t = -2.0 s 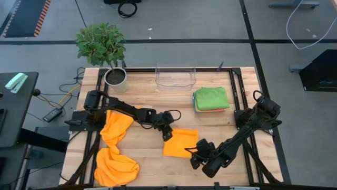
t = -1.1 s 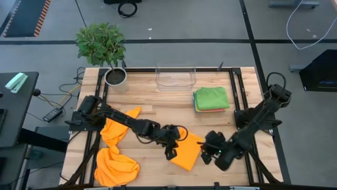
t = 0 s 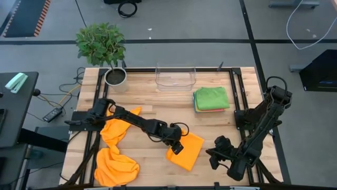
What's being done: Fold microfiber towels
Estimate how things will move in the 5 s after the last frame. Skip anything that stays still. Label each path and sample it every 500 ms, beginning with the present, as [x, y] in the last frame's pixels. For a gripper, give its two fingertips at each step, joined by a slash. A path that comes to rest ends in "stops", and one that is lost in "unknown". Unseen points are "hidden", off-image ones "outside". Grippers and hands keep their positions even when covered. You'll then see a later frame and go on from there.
robot's left gripper: [176, 143]/[180, 147] [180, 143]/[183, 147] [181, 143]/[183, 145] [183, 143]/[183, 144] [179, 143]/[179, 143] [173, 137]/[173, 137] [177, 142]/[177, 143] [172, 140]/[172, 141] [170, 138]/[173, 141] [179, 154]/[181, 157] [179, 151]/[180, 153]
robot's right gripper: [206, 151]/[207, 151] [207, 150]/[207, 150] [206, 149]/[206, 149] [206, 149]/[206, 149] [206, 149]/[206, 149] [206, 149]/[206, 148] [201, 146]/[201, 146] [193, 141]/[193, 140] [199, 142]/[199, 142] [200, 139]/[200, 139] [204, 149]/[204, 149]

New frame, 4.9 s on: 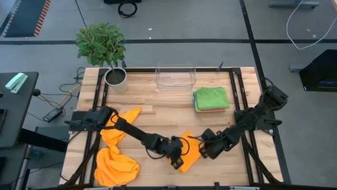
folded orange microfiber towel: [186, 152] [185, 150] [184, 151] [181, 146] [179, 145] [179, 145] [180, 144] [180, 142] [194, 131] [209, 102] [215, 96]
robot's left gripper: [179, 154]/[180, 156] [175, 149]/[176, 151] [172, 153]/[173, 155] [167, 139]/[167, 142] [160, 137]/[163, 143] [159, 136]/[163, 140] [164, 136]/[169, 140] [168, 137]/[168, 137] [186, 130]/[186, 130] [197, 101]/[197, 101] [204, 96]/[205, 96]
robot's right gripper: [204, 146]/[205, 146] [194, 142]/[194, 142] [191, 136]/[191, 135] [194, 141]/[194, 141] [198, 150]/[201, 148] [196, 146]/[201, 144] [189, 144]/[194, 143] [191, 140]/[191, 140] [201, 127]/[201, 127] [217, 102]/[217, 101] [226, 93]/[226, 93]

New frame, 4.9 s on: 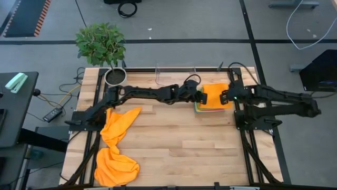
robot's left gripper: [205, 95]/[205, 95] [199, 96]/[201, 96] [204, 94]/[208, 96] [203, 103]/[203, 108] [202, 98]/[201, 103] [203, 100]/[201, 105] [202, 101]/[200, 106] [202, 102]/[202, 103] [200, 106]/[200, 107] [199, 102]/[198, 106] [178, 105]/[179, 112]
robot's right gripper: [226, 93]/[226, 93] [224, 92]/[225, 91] [224, 86]/[229, 84] [221, 90]/[227, 88] [221, 91]/[226, 90] [221, 91]/[226, 90] [221, 91]/[226, 90] [221, 91]/[226, 90] [221, 92]/[226, 91] [220, 92]/[226, 91] [216, 95]/[221, 93]

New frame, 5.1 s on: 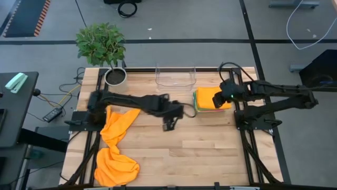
orange microfiber towel: [117, 127] [117, 127] [117, 127] [117, 127] [154, 125] [194, 136] [188, 142] [187, 144] [186, 144] [186, 142] [187, 138]
robot's left gripper: [171, 109]/[172, 116] [139, 111]/[142, 116] [136, 110]/[138, 114] [136, 120]/[136, 121] [171, 121]/[171, 121] [171, 132]/[171, 132] [157, 143]/[157, 144] [153, 147]/[153, 151] [149, 149]/[149, 153] [145, 133]/[147, 136] [145, 130]/[147, 132]
robot's right gripper: [213, 98]/[218, 96] [204, 122]/[208, 119] [194, 133]/[198, 131] [193, 135]/[198, 134] [197, 141]/[200, 137] [204, 147]/[206, 142] [197, 127]/[201, 124] [192, 123]/[196, 121] [191, 122]/[195, 120] [190, 121]/[190, 121] [191, 116]/[191, 116]

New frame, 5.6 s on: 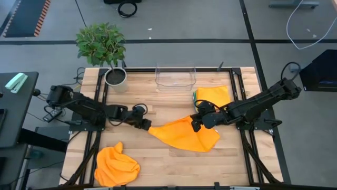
orange microfiber towel: [187, 135] [188, 135] [188, 135] [187, 132] [186, 128] [168, 122] [171, 125] [166, 155] [175, 142] [170, 141] [167, 142]
robot's left gripper: [148, 125]/[151, 126] [145, 128]/[151, 129] [151, 127]/[154, 129] [157, 142]/[157, 142] [145, 157]/[145, 157] [139, 145]/[139, 145] [140, 144]/[140, 145] [138, 170]/[138, 170] [143, 149]/[143, 149] [137, 151]/[137, 151] [136, 151]/[136, 151]
robot's right gripper: [191, 117]/[191, 117] [192, 118]/[192, 118] [192, 116]/[192, 116] [202, 110]/[202, 110] [200, 102]/[200, 102] [199, 94]/[199, 94] [201, 97]/[201, 97] [197, 126]/[197, 126] [181, 103]/[181, 103] [177, 98]/[181, 95] [178, 154]/[180, 148]

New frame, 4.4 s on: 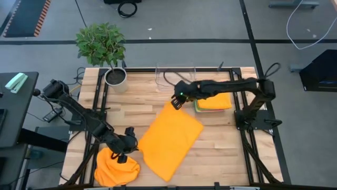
orange microfiber towel: [171, 140] [168, 142] [167, 142] [166, 139] [164, 133] [163, 128] [163, 128] [165, 131] [170, 137] [173, 137] [174, 136]
robot's left gripper: [139, 150]/[139, 150] [136, 151]/[136, 151] [136, 152]/[136, 152] [134, 155]/[134, 156] [142, 149]/[142, 149] [143, 149]/[143, 149] [143, 149]/[143, 150] [144, 150]/[144, 150] [150, 159]/[150, 159] [155, 151]/[155, 151] [156, 129]/[156, 129]
robot's right gripper: [176, 99]/[179, 96] [178, 144]/[180, 137] [178, 158]/[181, 155] [181, 138]/[181, 138] [181, 129]/[181, 129] [182, 161]/[182, 156] [179, 161]/[178, 155] [183, 160]/[183, 160] [201, 173]/[201, 173] [197, 146]/[197, 146] [196, 126]/[196, 126]

